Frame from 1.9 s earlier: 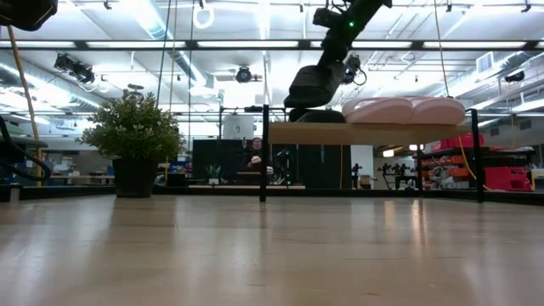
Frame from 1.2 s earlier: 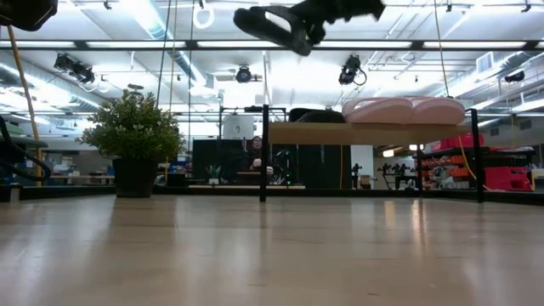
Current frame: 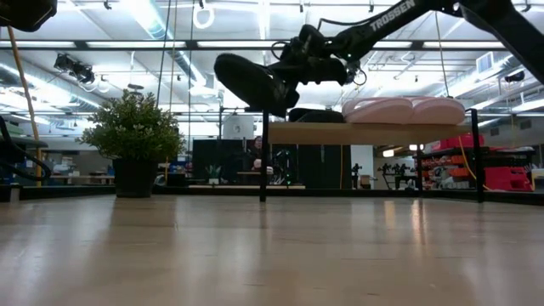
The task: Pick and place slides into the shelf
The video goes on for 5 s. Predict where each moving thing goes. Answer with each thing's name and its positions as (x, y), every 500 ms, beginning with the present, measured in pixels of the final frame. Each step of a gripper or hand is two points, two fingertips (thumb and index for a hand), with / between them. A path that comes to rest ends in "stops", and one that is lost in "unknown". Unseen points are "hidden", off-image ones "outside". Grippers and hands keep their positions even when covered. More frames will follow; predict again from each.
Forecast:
black slide sandal: (252, 85) (264, 88) (254, 78) (260, 88) (265, 96) (280, 99) (285, 99) (287, 97) (239, 159) (219, 180) (215, 183)
pink slide sandal: (377, 110) (377, 110) (378, 110) (381, 110) (384, 110) (387, 110) stops
pink slide sandal: (433, 110) (433, 110) (433, 110) (436, 110) (440, 110) (444, 110) stops
wooden shelf with black legs: (371, 141) (371, 141) (371, 141) (373, 141) (377, 141) (380, 141) stops
robot's left gripper: outside outside outside outside outside outside outside outside outside outside (83, 138)/(86, 137)
robot's right gripper: (268, 66)/(268, 66) (278, 69)/(278, 69) (269, 65)/(269, 66) (273, 73)/(273, 74) (281, 82)/(280, 83) (294, 86)/(294, 86) (303, 93)/(303, 94) (309, 91)/(308, 95) (313, 94)/(313, 98) (302, 61)/(300, 67) (325, 61)/(323, 64)

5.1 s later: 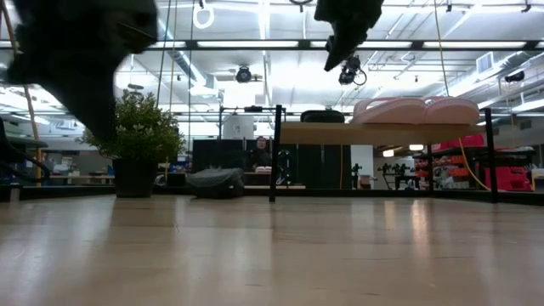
pink slide sandal: (389, 110) (389, 110) (389, 110) (389, 110) (389, 110) (389, 110) (394, 110) (404, 108) (413, 107) stops
pink slide sandal: (447, 110) (447, 110) (447, 110) (447, 110) (447, 110) (447, 110) (451, 110) (460, 109) (469, 109) stops
robot's left gripper: (103, 141)/(106, 140) (145, 146)/(148, 146) (148, 147)/(151, 146) (148, 146)/(151, 146) (151, 146)/(153, 146) (152, 146)/(153, 145) stops
robot's right gripper: (327, 67)/(326, 70) (330, 93)/(327, 94) (317, 100)/(315, 97) (364, 85)/(359, 87) (369, 79)/(366, 88) (370, 94)/(367, 103) (382, 99)/(382, 100) (398, 98)/(398, 98) (408, 93)/(408, 93) stops

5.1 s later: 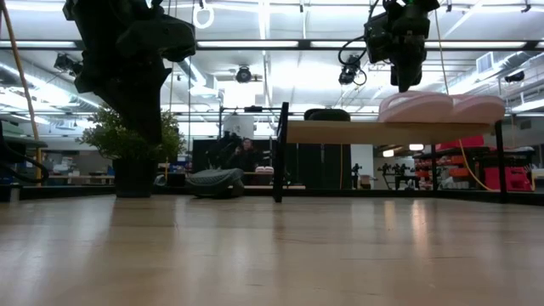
black slide sandal: (327, 116) (327, 116) (327, 116) (327, 116) (331, 111) (335, 108) (343, 110) (350, 112) stops
robot's left gripper: (156, 144)/(157, 144) (155, 144)/(157, 144) (155, 144)/(157, 144) (157, 145)/(158, 144) (156, 145)/(159, 144) (158, 144)/(160, 143) (160, 143)/(161, 143) (160, 143)/(162, 143) (159, 143)/(161, 143) (148, 146)/(149, 146) (151, 125)/(151, 125)
robot's right gripper: (406, 92)/(406, 93) (407, 90)/(407, 95) (391, 73)/(391, 79) (329, 83)/(330, 85) (316, 114)/(314, 111) (325, 110)/(325, 110) (336, 104)/(336, 104) (344, 111)/(344, 111) (342, 96)/(340, 97) (288, 65)/(290, 70) (275, 58)/(278, 66)

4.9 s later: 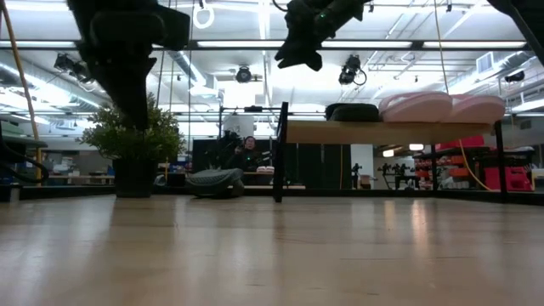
human hand on the left: outside outside outside outside (23, 8)/(12, 3) (17, 22)/(7, 10) outside outside outside outside (15, 70)/(5, 59)
robot's left gripper: (143, 132)/(143, 132) (203, 51)/(203, 51) (221, 43)/(221, 43) (234, 107)/(235, 107) (228, 119)/(229, 119) (225, 141)/(228, 139) (220, 155)/(227, 149) (220, 170)/(230, 159) (220, 178)/(230, 166) (233, 168)/(234, 167) (243, 146)/(243, 145)
robot's right gripper: (275, 59)/(278, 66) (283, 54)/(287, 63) (282, 38)/(285, 48) stops

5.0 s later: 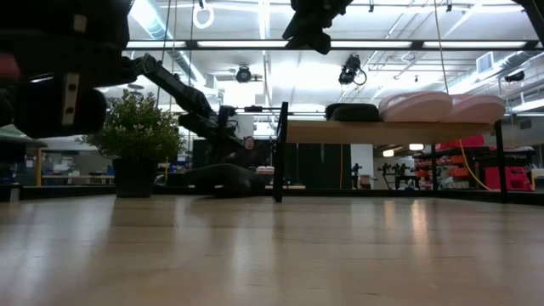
black slide sandal: (220, 179) (222, 182) (222, 182) (222, 182) (222, 182) (223, 178) (226, 155) (257, 99) (297, 83) (324, 94) (316, 91)
human hand on the left: (15, 70)/(5, 59) (12, 163)/(3, 155) (4, 196)/(1, 186) outside outside outside outside outside outside outside outside
robot's left gripper: (243, 146)/(243, 145) (237, 170)/(242, 163) (245, 180)/(253, 162) (246, 177)/(253, 161) (247, 182)/(254, 167) (248, 181)/(252, 174) (248, 151)/(250, 146) (260, 62)/(260, 59) (305, 41)/(306, 41) (332, 61)/(334, 63) (329, 61)/(331, 62)
robot's right gripper: (284, 38)/(286, 47) (284, 37)/(286, 47) (283, 37)/(286, 47) (283, 37)/(286, 47) (283, 36)/(286, 46) (283, 36)/(286, 46) (285, 38)/(287, 48) (302, 21)/(304, 32) outside outside outside

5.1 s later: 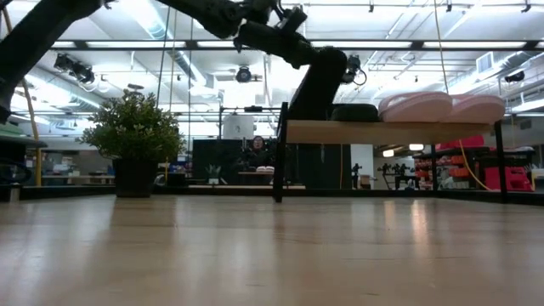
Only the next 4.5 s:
black slide sandal: (314, 90) (312, 89) (314, 87) (314, 88) (314, 88) (314, 88) (314, 88) (312, 88) (309, 90) (306, 101)
robot's left gripper: (326, 57)/(328, 59) (321, 55)/(322, 56) (324, 53)/(325, 55) (324, 53)/(325, 54) (324, 53)/(325, 54) (324, 53)/(325, 54) (323, 52)/(324, 54) (294, 30)/(301, 36) (261, 27)/(269, 33) (258, 37)/(264, 42)
robot's right gripper: outside (339, 3)/(338, 8) (334, 42)/(333, 44) (339, 53)/(337, 55) (336, 59)/(335, 61) (336, 58)/(335, 60) (334, 57)/(333, 58) (332, 56)/(332, 56) (326, 62)/(325, 63) (320, 84)/(319, 84)

